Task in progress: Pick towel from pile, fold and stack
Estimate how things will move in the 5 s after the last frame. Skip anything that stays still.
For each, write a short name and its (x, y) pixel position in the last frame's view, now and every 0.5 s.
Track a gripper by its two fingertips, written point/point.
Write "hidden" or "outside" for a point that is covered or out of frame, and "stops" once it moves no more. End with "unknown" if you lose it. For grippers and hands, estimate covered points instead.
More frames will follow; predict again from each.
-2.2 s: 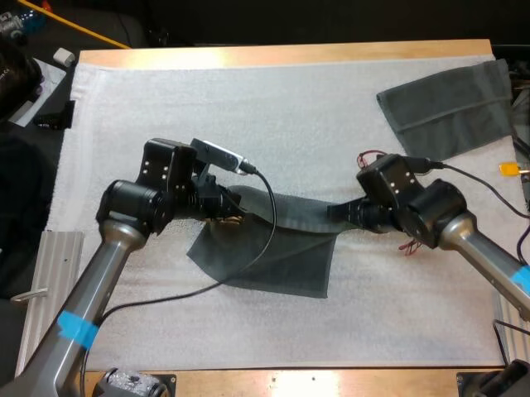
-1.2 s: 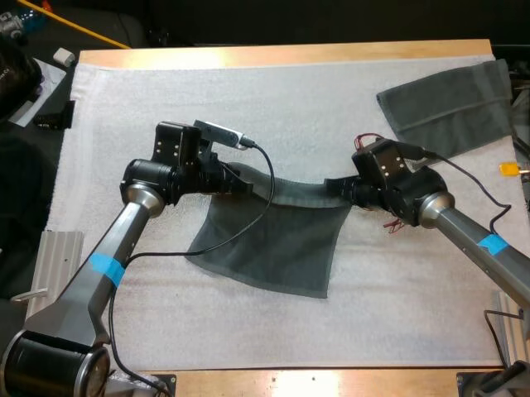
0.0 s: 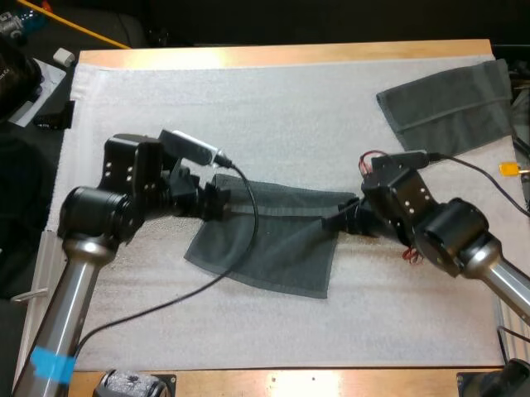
dark gray towel: (272, 237) (272, 237) (272, 237) (272, 237) (272, 236) (273, 233) (275, 231) (275, 230) (276, 230) stops
left gripper: (229, 192)/(227, 214) (215, 224)/(212, 251) (214, 232)/(213, 256) (214, 234)/(213, 257) stops
right gripper: (322, 222)/(340, 209) (307, 246)/(320, 241) (277, 246)/(281, 256) (269, 231)/(272, 236) (266, 216)/(269, 221) (264, 192)/(266, 198) (265, 156)/(267, 162) (256, 177)/(257, 182) (246, 198)/(248, 203) (239, 210)/(241, 215) (242, 188)/(244, 194)

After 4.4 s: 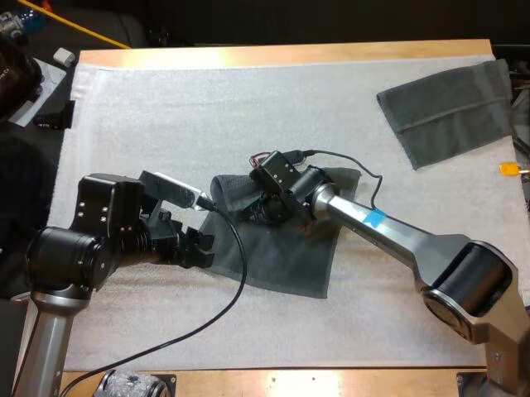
left gripper: (214, 237)/(213, 260) (214, 238)/(213, 260) (214, 239)/(213, 261) (214, 240)/(213, 261) (208, 250)/(206, 277) (203, 260)/(200, 293) (197, 270)/(193, 309) (197, 280)/(193, 318) (197, 288)/(193, 325) stops
right gripper: (238, 214)/(240, 219) (242, 192)/(243, 198) (245, 171)/(246, 177) (248, 149)/(249, 156) (277, 200)/(279, 208) (306, 251)/(308, 260) (335, 302)/(338, 313) (334, 309)/(345, 311) (332, 313)/(347, 308) (322, 300)/(332, 302) (312, 287)/(317, 295)

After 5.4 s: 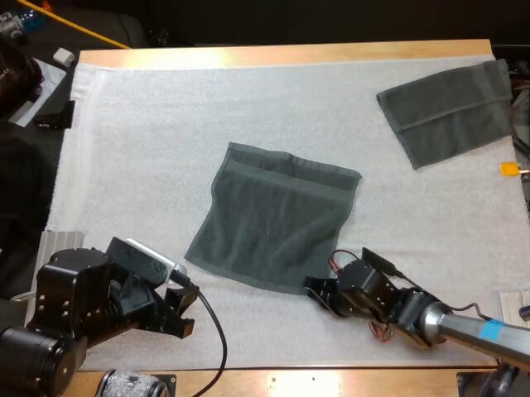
dark gray towel: (277, 220) (285, 227) (290, 233) (291, 235) (291, 235) (291, 235) (292, 237) (294, 256) (295, 259) (296, 248) (295, 242)
left gripper: (198, 289)/(193, 326) (204, 279)/(199, 316) (220, 267)/(215, 294) (228, 256)/(231, 274) (233, 256)/(238, 273) (242, 263)/(241, 279) (246, 268)/(242, 280) (242, 301)/(239, 310) (248, 296)/(245, 305) (247, 262)/(245, 270) (239, 240)/(238, 249)
right gripper: (305, 280)/(306, 289) (320, 298)/(321, 305) (329, 306)/(329, 312) (331, 307)/(331, 313) (331, 307)/(331, 313) (331, 307)/(331, 313) (330, 307)/(330, 313) (338, 313)/(339, 320) (338, 291)/(339, 298) (347, 248)/(347, 256) (354, 225)/(353, 234)

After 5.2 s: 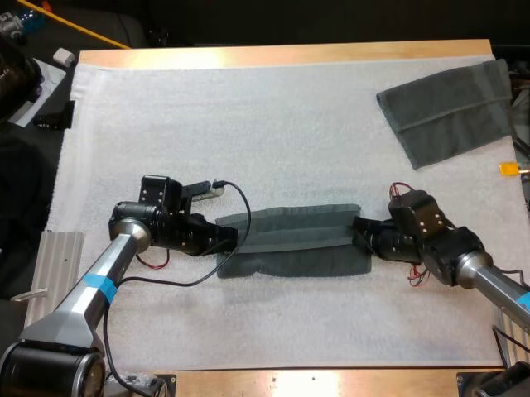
dark gray towel: (295, 241) (294, 241) (294, 241) (294, 241) (294, 241) (294, 241) (294, 241) (294, 241) (294, 241) (294, 243) (341, 235)
left gripper: (237, 235)/(236, 245) (235, 221)/(246, 234) (231, 208)/(249, 221) (218, 231)/(235, 238) (201, 254)/(225, 264) (187, 271)/(219, 285) stops
right gripper: (354, 222)/(353, 232) (338, 218)/(347, 207) (336, 214)/(354, 205) (363, 237)/(379, 230) (376, 252)/(388, 242) (380, 255)/(390, 243) (370, 239)/(383, 226) (353, 241)/(364, 226) (333, 245)/(344, 227) (344, 245)/(344, 234) (364, 234)/(364, 229)

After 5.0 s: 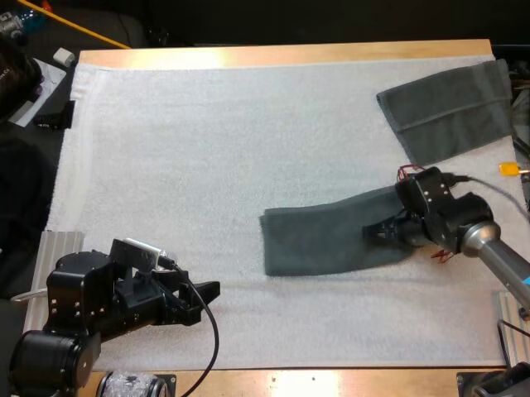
dark gray towel: (341, 235) (346, 239) (327, 241) stops
left gripper: (188, 274)/(220, 288) (188, 274)/(220, 288) (188, 274)/(220, 289) (188, 274)/(220, 289) (188, 274)/(220, 289) (188, 274)/(220, 289) (188, 274)/(220, 289) (189, 275)/(222, 290) (191, 272)/(224, 286) (202, 264)/(228, 273) (234, 248)/(254, 256)
right gripper: (364, 234)/(364, 229) (356, 235)/(356, 230) (309, 235)/(309, 229) (303, 236)/(303, 229) (289, 248)/(289, 238) (276, 262)/(274, 247) (290, 257)/(290, 244) (330, 263)/(340, 244) (372, 284)/(369, 263) (391, 290)/(385, 268) (393, 289)/(389, 265)

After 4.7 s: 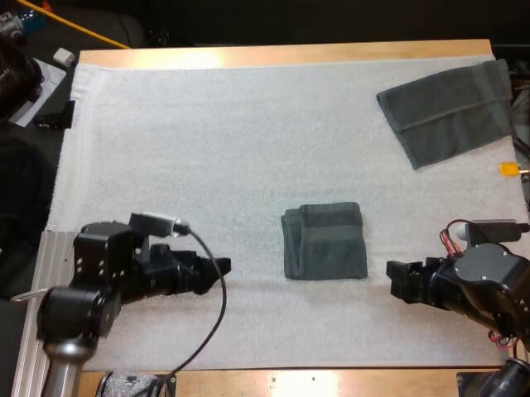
dark gray towel: (325, 241) (325, 241) (325, 241) (325, 241) (327, 241) (303, 241) (235, 241) (149, 240) (137, 242) stops
left gripper: (208, 260)/(230, 265) (252, 240)/(270, 250) (283, 227)/(298, 244) (295, 223)/(309, 242) (316, 230)/(324, 248) (302, 238)/(302, 249) (242, 239)/(239, 246) (169, 237)/(166, 243) (160, 240)/(158, 246) (163, 238)/(157, 247) (165, 236)/(156, 249)

